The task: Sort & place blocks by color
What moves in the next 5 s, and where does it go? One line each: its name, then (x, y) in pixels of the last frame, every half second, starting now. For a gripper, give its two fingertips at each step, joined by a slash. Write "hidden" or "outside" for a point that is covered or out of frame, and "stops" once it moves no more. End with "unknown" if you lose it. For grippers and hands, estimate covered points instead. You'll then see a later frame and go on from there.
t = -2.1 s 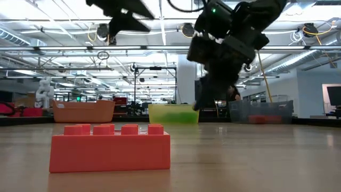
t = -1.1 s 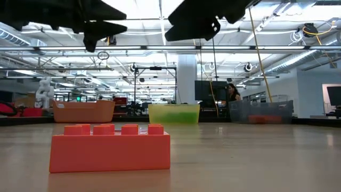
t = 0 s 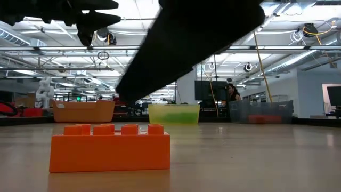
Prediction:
orange toy brick: (110, 149) (110, 149) (105, 147) (126, 132) (177, 103) (235, 69) (258, 85) (260, 111) (259, 118) (257, 118) (256, 119)
robot's left gripper: (120, 17)/(118, 5) (120, 20)/(118, 8) (120, 23)/(118, 12) (120, 24)/(118, 12) (118, 24)/(116, 12) (116, 22)/(113, 9) (116, 23)/(113, 10) stops
robot's right gripper: (124, 79)/(128, 92) (139, 119)/(140, 118) (135, 141)/(136, 130) (141, 137)/(139, 130) (183, 70)/(182, 67) (241, 69)/(243, 68) (268, 85)/(271, 83) (262, 86)/(271, 81) (256, 90)/(264, 90) (305, 90)/(310, 93) outside

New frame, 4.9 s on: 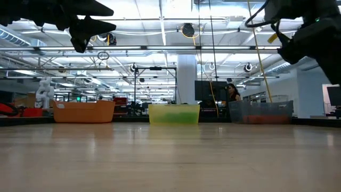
orange toy brick: hidden hidden hidden hidden hidden (313, 100) (254, 81) (255, 95) (255, 109) (255, 111) (255, 111)
robot's right gripper: (339, 83)/outside outside outside outside outside (302, 96)/(305, 100) (252, 82)/(255, 82) (252, 89)/(256, 88) (250, 96)/(260, 94) (243, 81)/(250, 86) (276, 60)/(265, 76)

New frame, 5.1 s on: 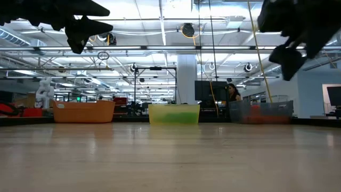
blue toy brick: hidden hidden hidden hidden hidden (315, 113) (212, 74) (172, 52) (169, 52) stops
robot's left gripper: (112, 27)/(109, 13) (111, 37)/(109, 24) (112, 44)/(110, 32) (112, 45)/(111, 33) (112, 45)/(111, 33) (112, 45)/(111, 33) (113, 44)/(111, 32) (121, 16)/(117, 14) (155, 20)/(150, 30) (154, 29)/(140, 47) (167, 39)/(157, 59)
robot's right gripper: (302, 59)/(284, 78) outside/(327, 84) outside outside outside (330, 123)/(302, 117) (210, 73)/(203, 76) (178, 65)/(176, 70) (175, 61)/(173, 69) stops

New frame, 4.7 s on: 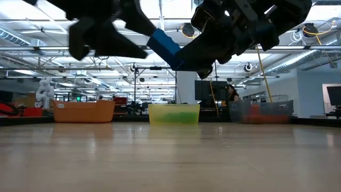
blue toy brick: (168, 50) (169, 54) (170, 55) (169, 56) (162, 53) (149, 38) (141, 28) (140, 27) (141, 30) (142, 34) (125, 52)
robot's left gripper: (159, 36)/(146, 56) (169, 34)/(161, 52) (169, 34)/(162, 49) (165, 43)/(162, 50) (159, 46)/(159, 51) (142, 24)/(143, 26) (135, 19)/(137, 20) (135, 21)/(138, 21) (135, 21)/(138, 21) (137, 27)/(140, 26) (126, 43)/(129, 43)
robot's right gripper: (174, 60)/(172, 67) (174, 63)/(172, 70) (175, 64)/(173, 71) (175, 63)/(172, 71) (170, 54)/(168, 67) (184, 55)/(183, 63) (202, 66)/(200, 74) (210, 46)/(208, 61) (206, 38)/(204, 51) (206, 40)/(205, 53) (208, 41)/(207, 55)

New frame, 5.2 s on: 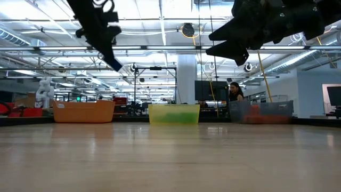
blue toy brick: (112, 62) (95, 73) (85, 98) hidden hidden hidden hidden hidden hidden hidden hidden
robot's left gripper: (111, 56)/(114, 57) (94, 68)/(97, 69) (86, 75)/(96, 77) (89, 77)/(103, 80) (135, 55)/(139, 48) (137, 26)/(137, 25) (100, 20)/(100, 20) (77, 33)/(77, 33) (70, 36)/(70, 36) (70, 39)/(70, 39) (74, 47)/(73, 47)
robot's right gripper: (207, 40)/(206, 53) (204, 40)/(204, 52) (203, 38)/(203, 51) (203, 39)/(203, 50) (206, 45)/(205, 54) (235, 39)/(233, 44) (252, 49)/(252, 49) (256, 56)/(256, 56) (258, 57)/(258, 57) (263, 50)/(263, 50) (267, 49)/(267, 49)

